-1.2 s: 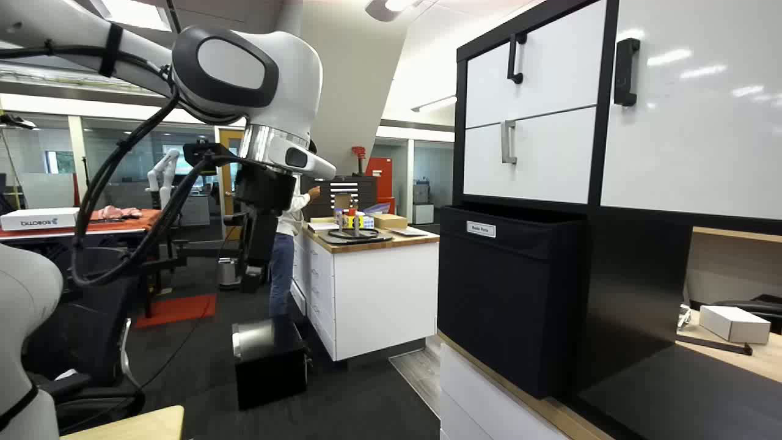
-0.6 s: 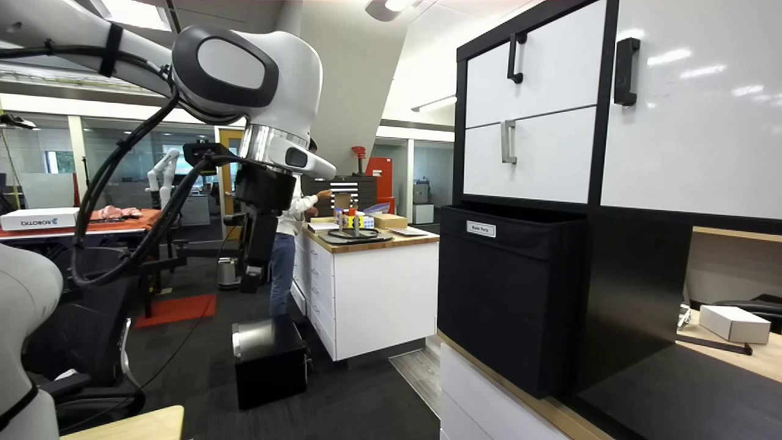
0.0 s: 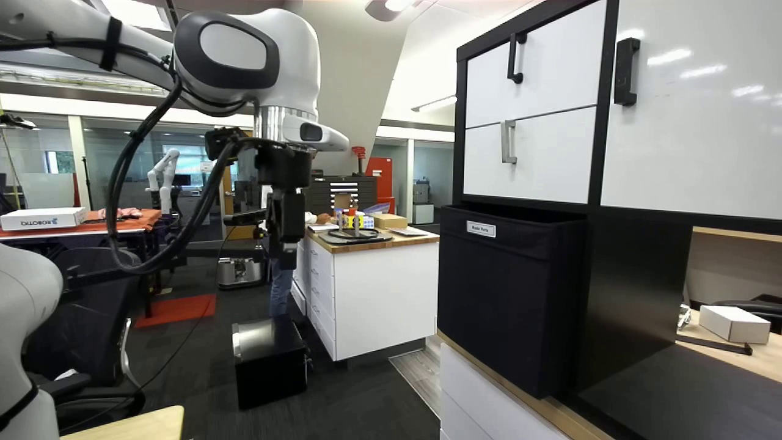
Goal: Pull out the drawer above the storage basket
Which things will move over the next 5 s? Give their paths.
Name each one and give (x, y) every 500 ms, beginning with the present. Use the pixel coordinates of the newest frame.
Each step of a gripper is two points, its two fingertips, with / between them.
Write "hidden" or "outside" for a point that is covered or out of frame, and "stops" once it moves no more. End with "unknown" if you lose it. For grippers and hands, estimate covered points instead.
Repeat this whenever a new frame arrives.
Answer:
gripper: (288, 269)/(277, 258) (353, 230)/(334, 226) (382, 215)/(361, 213) (384, 216)/(363, 214) (412, 200)/(388, 200) (453, 176)/(424, 181) (495, 155)/(463, 162) (517, 141)/(485, 148) (516, 135)/(485, 141) (510, 143)/(493, 147) (509, 144)/(504, 145)

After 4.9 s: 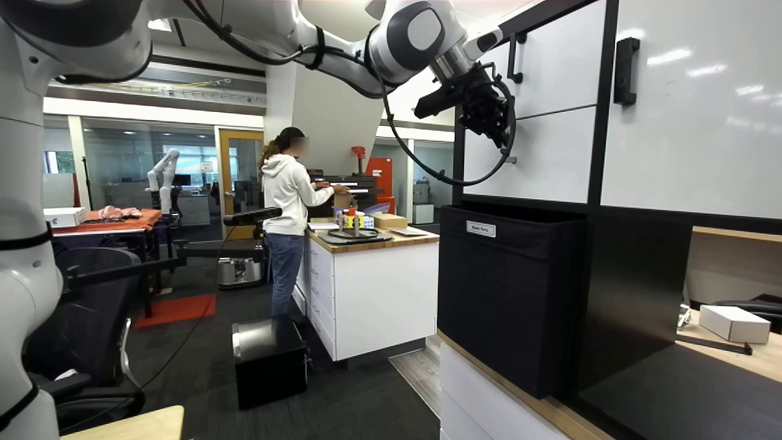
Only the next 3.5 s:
white drawer with silver handle: (528, 158) (528, 158) (524, 156) (512, 155) (499, 154) (493, 154) (487, 154) (484, 154)
gripper: (509, 144)/(504, 145) (509, 144)/(504, 145) (500, 143)/(495, 144) (477, 141)/(472, 142) (448, 139)/(443, 140) (425, 138)/(421, 140) (417, 140)/(413, 141) (413, 185)/(398, 186)

